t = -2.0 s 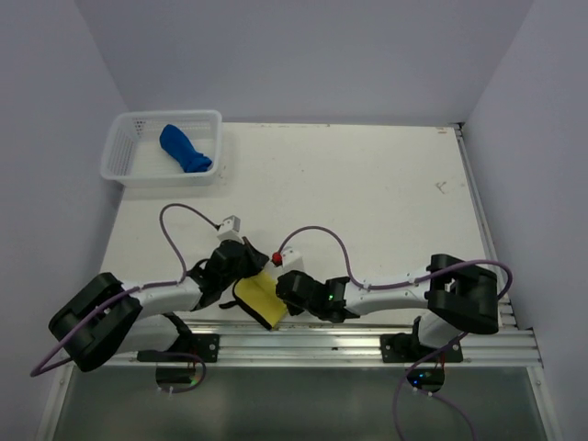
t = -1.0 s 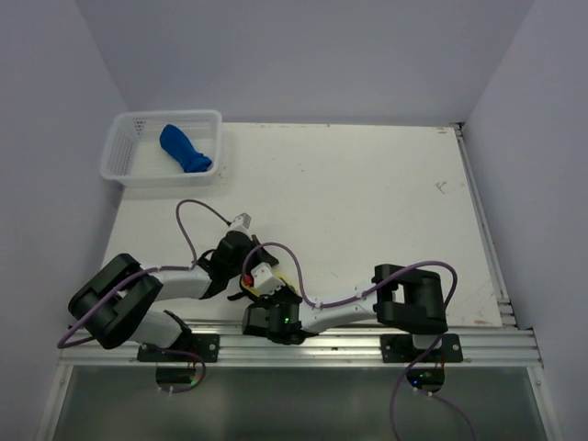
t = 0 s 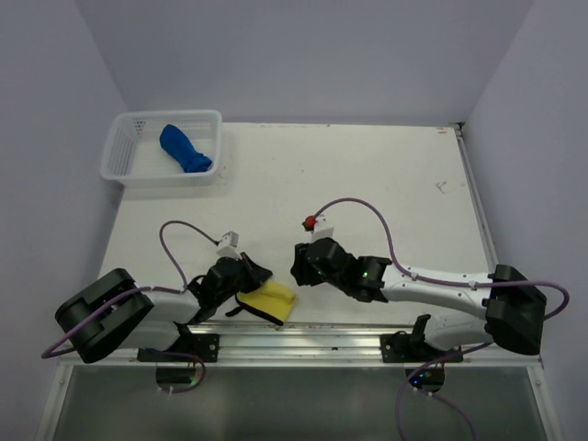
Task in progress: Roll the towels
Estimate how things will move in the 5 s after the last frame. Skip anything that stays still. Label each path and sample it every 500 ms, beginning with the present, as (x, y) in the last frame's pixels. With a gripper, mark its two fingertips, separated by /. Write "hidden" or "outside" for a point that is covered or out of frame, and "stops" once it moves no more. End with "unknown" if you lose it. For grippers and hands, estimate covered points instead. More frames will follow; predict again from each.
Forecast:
yellow towel with black trim: (266, 302) (266, 303) (265, 305) (264, 307) (268, 294) (272, 283) (274, 279) (276, 275) hidden (278, 281) (278, 281)
robot's left gripper: (271, 272)/(271, 272) (271, 273)/(271, 273) (271, 273)/(271, 273) (272, 273)/(272, 273) (281, 245)/(281, 245) (276, 242)/(276, 242) (281, 245)/(281, 245) (278, 261)/(278, 261) (277, 264)/(277, 264) stops
robot's right gripper: (291, 271)/(303, 267) (277, 288)/(287, 287) (279, 299)/(288, 297) (277, 307)/(280, 306) (280, 303)/(282, 302) (286, 282)/(288, 281) (289, 281)/(292, 280) (291, 284)/(296, 282) (284, 288)/(301, 282) (294, 279)/(308, 277) (290, 290)/(303, 288)

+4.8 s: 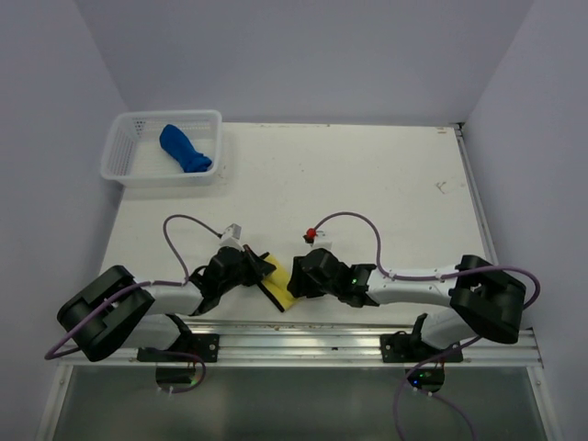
robot's left gripper: (274, 267)/(274, 267) (274, 267)/(274, 267) (274, 266)/(274, 266) (271, 261)/(271, 261) (279, 263)/(279, 263) (277, 273)/(277, 273) (276, 273)/(276, 273) (276, 274)/(276, 274) (275, 274)/(275, 274) (276, 274)/(276, 274) (278, 256)/(278, 256)
robot's right gripper: (288, 287)/(301, 285) (289, 295)/(297, 293) (284, 298)/(287, 297) (289, 298)/(292, 296) (290, 299)/(292, 297) (287, 301)/(295, 296) (284, 304)/(300, 294) (288, 293)/(302, 290) (287, 304)/(300, 302) (286, 306)/(289, 305) (284, 302)/(287, 300)

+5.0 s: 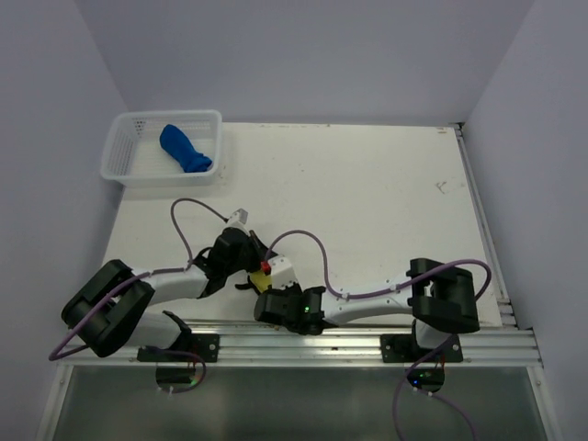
yellow towel with black trim: (268, 287) (272, 278) (277, 275) (276, 279) (276, 280) (273, 281) (268, 280) (269, 273) (270, 266) hidden hidden
robot's left gripper: (278, 256)/(278, 256) (277, 255)/(277, 255) (275, 262)/(275, 262) (273, 267)/(273, 267) (272, 269)/(272, 269) (272, 269)/(272, 269) (270, 265)/(273, 264) (254, 258)/(270, 252) (250, 265)/(268, 257) (252, 270)/(271, 259) (267, 266)/(271, 263)
robot's right gripper: (284, 302)/(287, 300) (290, 287)/(293, 286) (291, 286)/(294, 285) (283, 294)/(299, 285) (281, 289)/(299, 278) (275, 298)/(290, 287) (278, 295)/(282, 292) (282, 285)/(286, 283) (276, 282)/(280, 280) (272, 282)/(277, 281) (269, 282)/(274, 280)

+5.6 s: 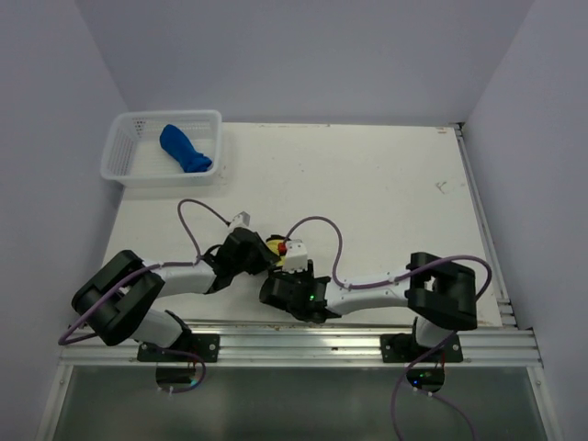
yellow towel with black trim: (278, 262) (280, 263) (280, 268) (280, 275) (279, 278) (277, 278) (277, 278) (277, 278) stops
robot's left gripper: (274, 261)/(277, 259) (274, 260)/(277, 259) (274, 264)/(277, 263) (278, 271)/(281, 271) (275, 272)/(284, 274) (264, 276)/(286, 279) (264, 274)/(290, 280) (257, 278)/(284, 282) (255, 277)/(283, 281) (260, 273)/(288, 276) (261, 274)/(281, 276)
robot's right gripper: (276, 284)/(297, 280) (298, 284)/(321, 280) (304, 270)/(312, 270) (291, 272)/(293, 271) (289, 270)/(291, 270) (287, 268)/(289, 268) (288, 266)/(289, 266) (285, 268)/(286, 268) (287, 261)/(299, 264) (305, 252)/(317, 257) (306, 254)/(318, 259)

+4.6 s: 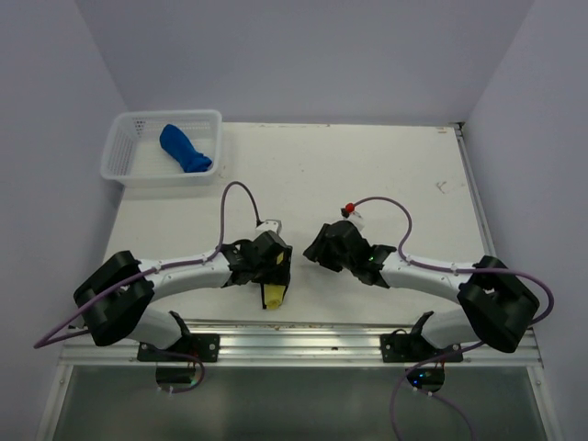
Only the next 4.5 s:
yellow towel with black trim: (275, 278) (272, 279) (263, 281) (227, 184) (197, 164) (179, 166) (163, 168) (161, 168) stops
robot's left gripper: (258, 273)/(286, 277) (265, 275)/(276, 276) (258, 277)/(263, 277) (224, 180)/(229, 179) (152, 130)/(156, 127) (158, 169)/(162, 167) (152, 178)/(169, 166) (141, 165)/(163, 149) (169, 143)/(196, 129) (190, 193)/(221, 189)
robot's right gripper: (305, 252)/(317, 257) (307, 253)/(318, 258) (309, 254)/(321, 259) (316, 252)/(329, 257) (314, 246)/(327, 250) (320, 248)/(332, 252) (319, 247)/(334, 252) (316, 234)/(336, 240) (322, 196)/(352, 200) (357, 205)/(391, 209)

